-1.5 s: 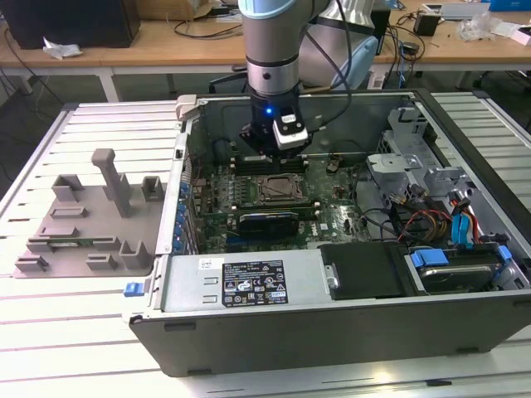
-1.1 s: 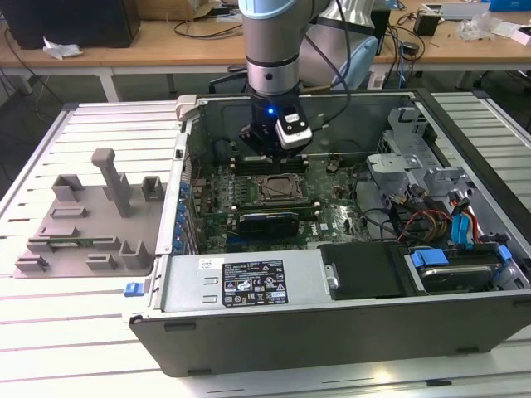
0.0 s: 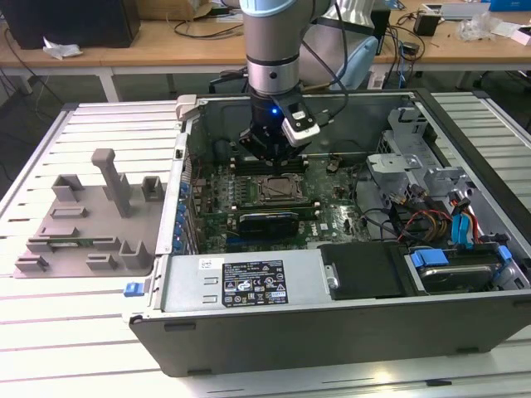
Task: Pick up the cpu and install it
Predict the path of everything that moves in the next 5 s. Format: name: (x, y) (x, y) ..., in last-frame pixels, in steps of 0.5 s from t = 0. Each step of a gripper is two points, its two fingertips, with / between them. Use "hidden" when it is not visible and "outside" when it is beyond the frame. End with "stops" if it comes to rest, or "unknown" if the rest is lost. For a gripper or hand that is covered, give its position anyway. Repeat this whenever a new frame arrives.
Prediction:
gripper: (278, 176)/(278, 176) (279, 180)/(279, 180) (281, 186)/(281, 186) (283, 181)/(283, 181) (284, 176)/(284, 176) (284, 175)/(284, 175) (284, 175)/(284, 175) (284, 175)/(284, 175) (285, 183)/(285, 183) (286, 191)/(285, 191) (282, 196)/(281, 196)

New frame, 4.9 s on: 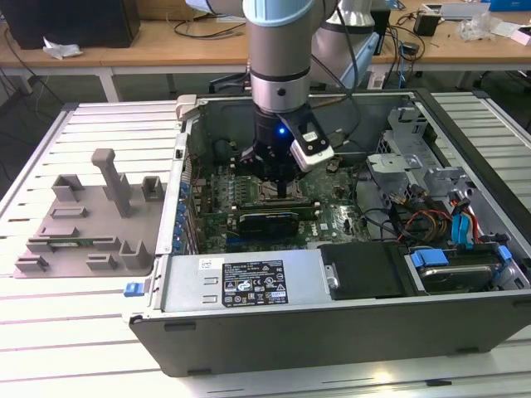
gripper: (283, 196)/(282, 196) (279, 198)/(279, 198) (278, 199)/(278, 199) (277, 201)/(276, 201) (274, 202)/(274, 202) (269, 204)/(269, 204) (266, 204)/(266, 204) (262, 202)/(262, 202) stops

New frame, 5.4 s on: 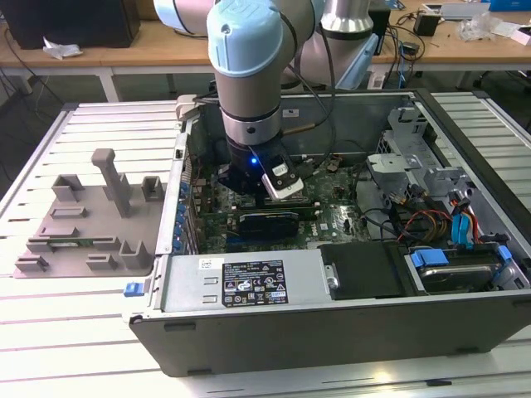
gripper: (261, 204)/(261, 204) (261, 203)/(261, 203) (261, 203)/(261, 203) (261, 201)/(260, 201) (260, 201)/(260, 201) (259, 200)/(259, 200) (259, 200)/(259, 200) (259, 198)/(259, 198) (259, 188)/(259, 188) (260, 179)/(260, 179) (264, 178)/(264, 178)

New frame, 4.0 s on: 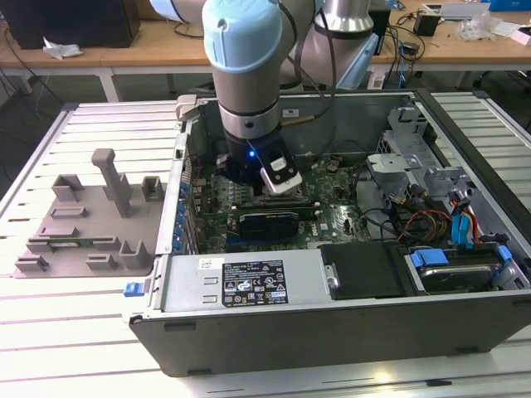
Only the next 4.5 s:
gripper: (259, 188)/(259, 188) (260, 179)/(260, 179) (264, 178)/(264, 178) (272, 181)/(272, 181) (272, 186)/(272, 186) (272, 189)/(272, 189) (272, 189)/(272, 189) (272, 192)/(272, 192) (271, 196)/(271, 196) (268, 197)/(268, 197)

